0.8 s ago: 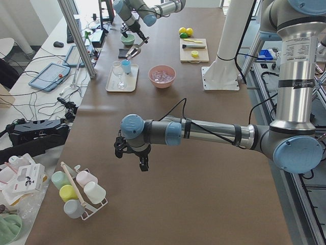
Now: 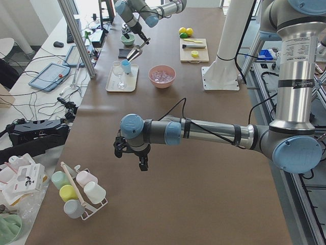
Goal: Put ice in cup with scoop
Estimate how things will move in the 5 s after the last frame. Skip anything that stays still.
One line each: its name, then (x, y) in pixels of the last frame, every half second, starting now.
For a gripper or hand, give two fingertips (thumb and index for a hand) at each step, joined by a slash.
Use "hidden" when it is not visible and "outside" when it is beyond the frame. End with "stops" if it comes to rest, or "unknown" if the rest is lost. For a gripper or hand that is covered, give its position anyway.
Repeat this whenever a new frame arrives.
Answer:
metal ice scoop: (137, 51) (134, 43) (138, 39) (142, 36) (147, 33) (154, 37) (157, 43) (160, 48) stops
robot's left gripper: (146, 167)/(146, 149) (144, 166)/(144, 149) (145, 169)/(144, 151) (148, 173)/(146, 154) (148, 173)/(146, 155) (148, 173)/(146, 155) (148, 173)/(147, 155) (148, 175)/(147, 157) (149, 180)/(150, 161) stops
robot's right gripper: (149, 44)/(148, 43) (148, 36)/(147, 35) (155, 28)/(154, 27) (157, 28)/(157, 27) (161, 33)/(160, 32) (168, 40)/(168, 39) (171, 47)/(170, 46) (172, 50)/(172, 48) (172, 50)/(172, 49) (173, 51)/(173, 49) (172, 51)/(171, 45)

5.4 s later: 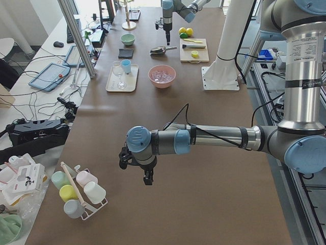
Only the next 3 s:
human hand: outside outside outside outside outside (20, 39)/(23, 40) (8, 41)/(11, 41)
robot's left gripper: (151, 180)/(152, 162) (151, 180)/(153, 161) (151, 180)/(153, 161) (151, 180)/(153, 161) (151, 181)/(153, 162) (155, 183)/(156, 165) (159, 194)/(159, 175)
robot's right gripper: (168, 46)/(167, 40) (161, 38)/(160, 33) (158, 33)/(156, 28) (158, 30)/(156, 25) (160, 23)/(159, 17) (161, 12)/(161, 7) (161, 7)/(162, 3)

